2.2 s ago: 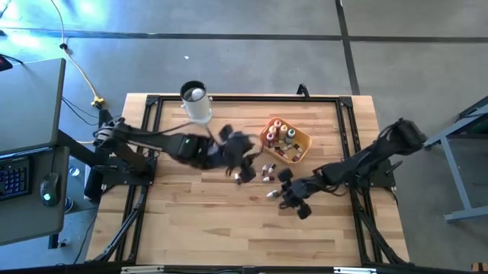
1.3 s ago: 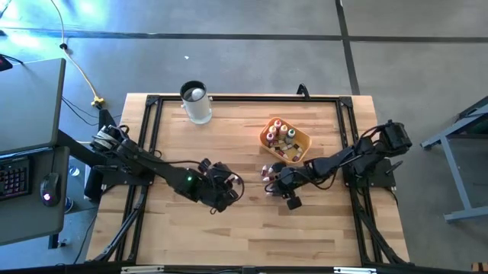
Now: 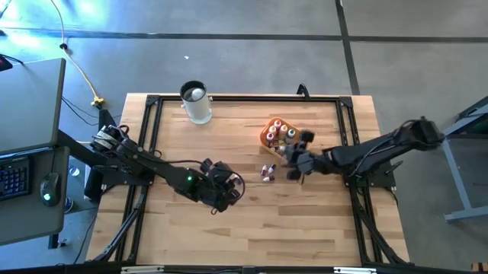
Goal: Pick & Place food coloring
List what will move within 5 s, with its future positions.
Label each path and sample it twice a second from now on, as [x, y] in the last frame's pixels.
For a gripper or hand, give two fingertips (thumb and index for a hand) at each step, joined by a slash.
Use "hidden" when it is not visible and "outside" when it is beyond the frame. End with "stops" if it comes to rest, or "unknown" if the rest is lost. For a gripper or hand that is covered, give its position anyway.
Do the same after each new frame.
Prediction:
small red food coloring bottle: [268, 179] [268, 179] [268, 179] [268, 179] [268, 179] [268, 178] [283, 155] [292, 152] hidden hidden hidden
robot's left gripper: [232, 172]/[237, 178] [235, 169]/[240, 175] [235, 169]/[240, 175] [235, 167]/[240, 173] [234, 167]/[240, 173] [234, 168]/[240, 174] [234, 168]/[240, 174] [235, 168]/[240, 174] [235, 171]/[241, 176] [234, 181]/[240, 183] [233, 182]/[239, 183]
robot's right gripper: [281, 153]/[282, 149] [286, 146]/[287, 142] [280, 157]/[281, 149] [275, 181]/[274, 172] [269, 185]/[268, 177] [269, 180]/[268, 176] [278, 163]/[278, 160] [296, 148]/[298, 144] [285, 157]/[287, 149] [280, 164]/[281, 156] [280, 164]/[281, 156]

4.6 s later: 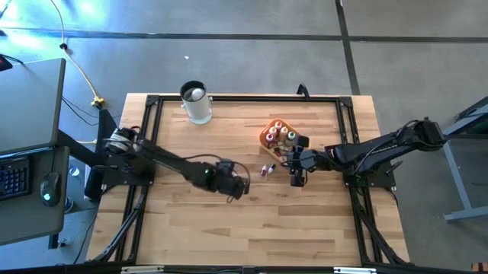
small white-capped food coloring bottle: [235, 176] hidden hidden hidden hidden hidden hidden [267, 156] [275, 143] [278, 142] hidden
robot's left gripper: [234, 180]/[241, 182] [234, 182]/[240, 182] [235, 181]/[242, 181] [235, 179]/[242, 180] [233, 181]/[239, 184] [232, 175]/[237, 178] [234, 174]/[237, 175] [270, 159]/[272, 162] [276, 146]/[278, 148] [275, 144]/[279, 149] [286, 159]/[288, 165]
robot's right gripper: [280, 164]/[281, 156] [280, 164]/[281, 156] [280, 164]/[281, 156] [280, 165]/[281, 157] [280, 166]/[281, 158] [280, 166]/[281, 158] [282, 170]/[282, 162] [292, 169]/[292, 161] [293, 168]/[293, 161] [293, 167]/[293, 160] [291, 171]/[290, 164]

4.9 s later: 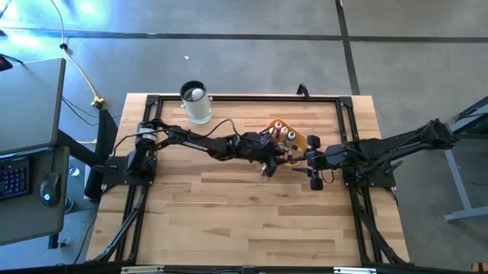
robot's left gripper: [285, 152]/[288, 158] [275, 156]/[278, 164] [251, 157]/[257, 165] stops
robot's right gripper: [292, 169]/[292, 161] [281, 183]/[279, 176] [273, 181]/[271, 175] [272, 176]/[269, 170] [276, 170]/[272, 165] [279, 169]/[276, 164] [278, 166]/[277, 159] [282, 168]/[281, 162] [282, 168]/[280, 162] [281, 164]/[281, 163] [286, 149]/[285, 147]

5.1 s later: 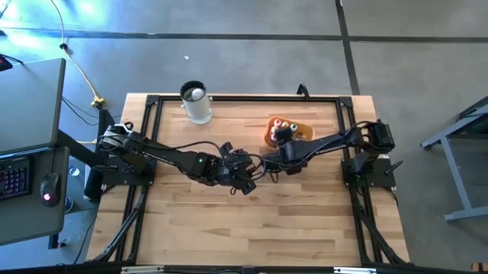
small purple food coloring bottle: [264, 170] [264, 170] [264, 170] hidden hidden hidden hidden hidden hidden [295, 147] [295, 147]
robot's left gripper: [251, 158]/[256, 166] [250, 158]/[256, 166] [251, 158]/[256, 166] [235, 162]/[241, 170] [223, 162]/[231, 170] [223, 161]/[230, 169] [223, 161]/[230, 169] [223, 161]/[230, 169] [223, 162]/[230, 169] [223, 161]/[230, 169] [191, 132]/[199, 141]
robot's right gripper: [286, 145]/[285, 143] [290, 142]/[289, 137] [285, 154]/[282, 147] [265, 183]/[262, 178] [263, 180]/[259, 175] [266, 174]/[262, 169] [265, 175]/[262, 171] [275, 151]/[274, 148] [292, 134]/[292, 129] [295, 135]/[295, 127] [315, 128]/[317, 120]

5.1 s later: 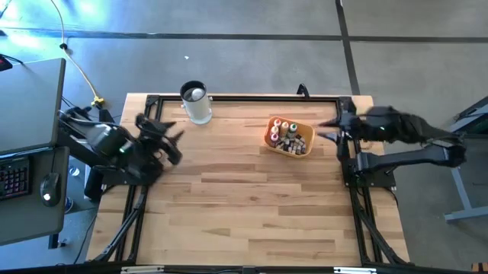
robot's left gripper: [180, 125]/[188, 133] [192, 145]/[197, 154] [184, 144]/[186, 153] [188, 158]/[188, 168] [191, 163]/[191, 173] stops
robot's right gripper: [315, 132]/[317, 124] [310, 148]/[311, 141] [309, 153]/[310, 146] [307, 155]/[307, 148] stops

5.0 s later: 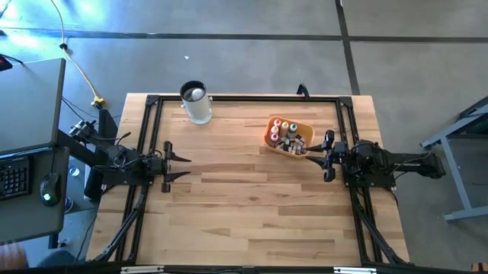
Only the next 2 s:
human hand: [1, 253]/[8, 243] [27, 187]/[40, 176] [35, 187]/[44, 176] stops

